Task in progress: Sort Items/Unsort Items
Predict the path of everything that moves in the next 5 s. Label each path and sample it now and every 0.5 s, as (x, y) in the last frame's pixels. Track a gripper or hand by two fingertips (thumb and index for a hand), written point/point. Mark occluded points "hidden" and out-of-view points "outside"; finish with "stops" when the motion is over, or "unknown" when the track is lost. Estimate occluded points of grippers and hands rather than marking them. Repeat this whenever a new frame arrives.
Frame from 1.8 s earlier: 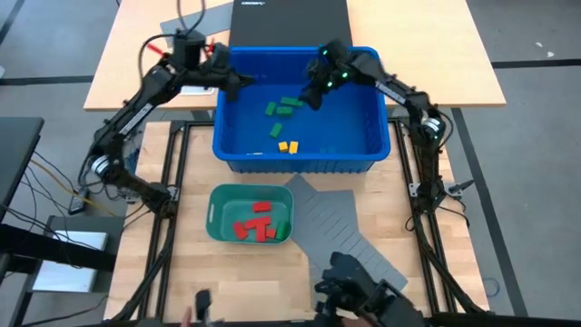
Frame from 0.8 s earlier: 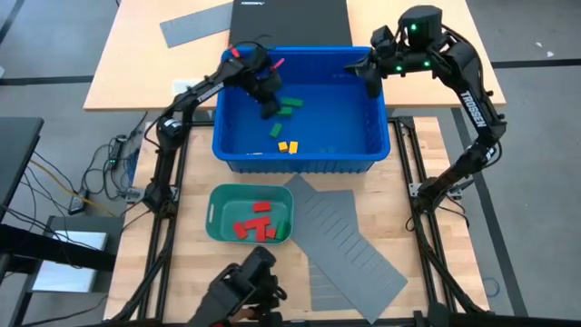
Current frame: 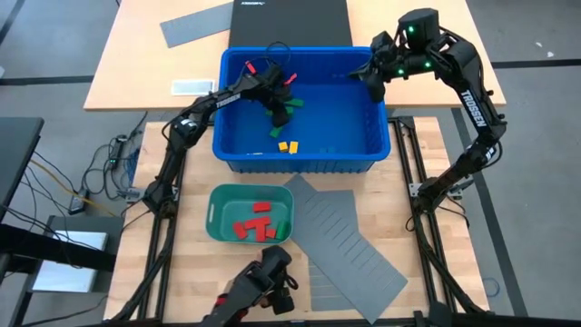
green block: (284, 111) (286, 110) (294, 105) (285, 118) (271, 163) (263, 195) (255, 212) (247, 213) stops
hand on the left: (264, 300)/(251, 283) (265, 300)/(249, 283) (276, 300)/(262, 272) outside outside outside outside (241, 322)/(207, 297) (265, 309)/(225, 277) (271, 303)/(234, 270) (272, 299)/(239, 269)
robot's left gripper: (285, 109)/(288, 118) (285, 107)/(288, 116) (288, 112)/(290, 118) (285, 106)/(287, 112) (267, 161)/(267, 167) (253, 199)/(253, 205) (259, 184)/(257, 199) (267, 106)/(269, 108) (274, 95)/(278, 97) (264, 104)/(273, 108) (269, 108)/(278, 112)

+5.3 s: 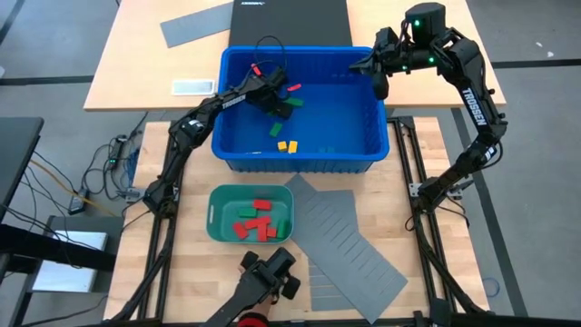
green block: (271, 108) (270, 105) hidden hidden hidden (228, 227) stops
hand on the left: (272, 297)/(241, 268) (265, 310)/(238, 287) (260, 325)/(231, 319) outside outside outside outside outside (271, 317)/(238, 284) (274, 322)/(241, 288) (278, 324)/(247, 292)
robot's left gripper: (270, 110)/(277, 113) (268, 105)/(273, 109) (269, 132)/(273, 137) (245, 175)/(247, 180) (236, 205)/(238, 213) (247, 191)/(248, 201) (265, 105)/(269, 109) (278, 98)/(281, 101) (272, 116)/(280, 121) (270, 124)/(278, 128) (275, 131)/(283, 136)

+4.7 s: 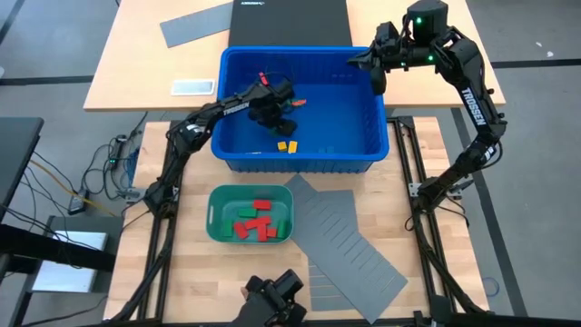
green block: (276, 130) (276, 130) (270, 125) (272, 146) (275, 168) (277, 183) (277, 183) (272, 185) hidden hidden hidden
robot's left gripper: (272, 128)/(281, 132) (276, 133)/(281, 137) (276, 125)/(277, 127) (275, 143)/(276, 145) (280, 165)/(280, 167) (279, 186)/(280, 188) (279, 183)/(281, 185) (277, 187)/(277, 190) (270, 204)/(270, 209) (239, 217)/(239, 221) (245, 214)/(244, 221)
robot's right gripper: (347, 62)/(347, 62) (347, 62)/(347, 62) (347, 62)/(347, 62) (347, 60)/(347, 60) (347, 60)/(347, 60) (347, 60)/(347, 60) (347, 60)/(347, 60) (346, 61)/(346, 61) (336, 74)/(336, 74) (328, 88)/(328, 87) (327, 82)/(328, 81)

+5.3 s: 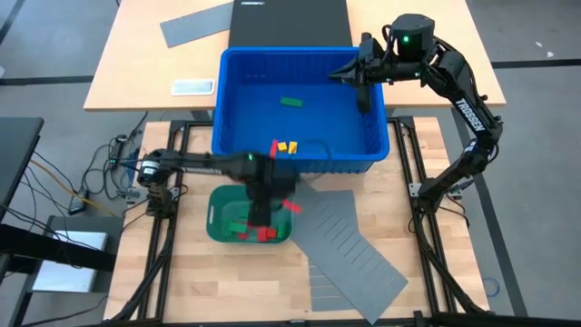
hand on the left: outside outside (261, 313)/(241, 277) (260, 283)/(243, 249) (266, 275)/(251, 238) (261, 286)/(250, 252) (271, 282)/(259, 245) (272, 289)/(259, 256) (272, 292)/(259, 260) stops
robot's left gripper: (262, 199)/(261, 209) (282, 123)/(285, 132) (285, 90)/(288, 93) (284, 85)/(284, 85) (288, 93)/(288, 93) (282, 109)/(282, 109) (295, 94)/(295, 94) (291, 110)/(291, 110) (295, 91)/(296, 92) (288, 105)/(289, 106) (293, 104)/(294, 106)
robot's right gripper: (329, 78)/(329, 76) (334, 68)/(334, 67) (323, 70)/(323, 70) (304, 79)/(304, 79) (300, 79)/(300, 79) (300, 81)/(300, 81) (299, 83)/(299, 83) stops

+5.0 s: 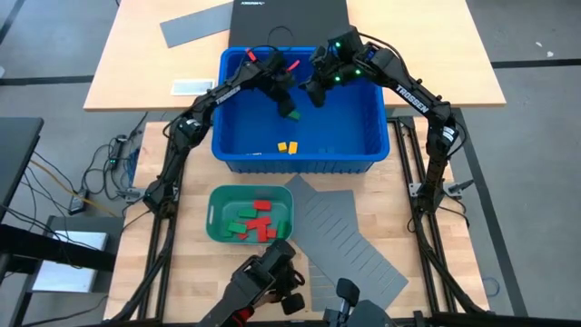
long green block: (290, 113) (290, 114) (290, 114) (291, 116) (295, 114) (290, 120) (276, 158) (258, 191) (241, 203) hidden (242, 220)
hand on the left: (274, 295)/(260, 263) (267, 292)/(256, 265) (265, 295)/(249, 270) (266, 300)/(242, 276) (277, 309)/(260, 280) (280, 314)/(267, 278) outside outside outside outside outside
robot's left gripper: (293, 104)/(294, 106) (291, 105)/(293, 113) (291, 108)/(292, 117) (291, 114)/(292, 122) (298, 114)/(299, 119) (287, 109)/(288, 116) (277, 161)/(278, 168) (248, 191)/(249, 198) (236, 208)/(237, 213) (240, 213)/(243, 222) (230, 196)/(231, 203)
robot's right gripper: (299, 87)/(299, 87) (300, 98)/(300, 98) (301, 102)/(301, 102) (303, 105)/(303, 105) (310, 98)/(310, 98) (330, 69)/(330, 69) (331, 69)/(331, 69) (333, 77)/(333, 77) (333, 79)/(333, 79) (327, 78)/(327, 78) (316, 79)/(316, 78)

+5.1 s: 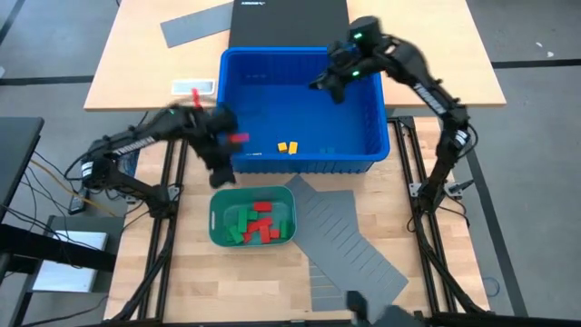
robot's left gripper: (235, 184)/(235, 187) (253, 115)/(253, 115) (247, 108)/(247, 108) (243, 100)/(243, 101) stops
robot's right gripper: (308, 86)/(309, 86) (305, 134)/(307, 129) (311, 160)/(316, 150) (314, 166)/(319, 156) (314, 138)/(314, 138) (322, 160)/(326, 157) (327, 173)/(339, 166) (331, 172)/(333, 171) (313, 143)/(313, 143) (314, 139)/(318, 137) (311, 148)/(323, 143)

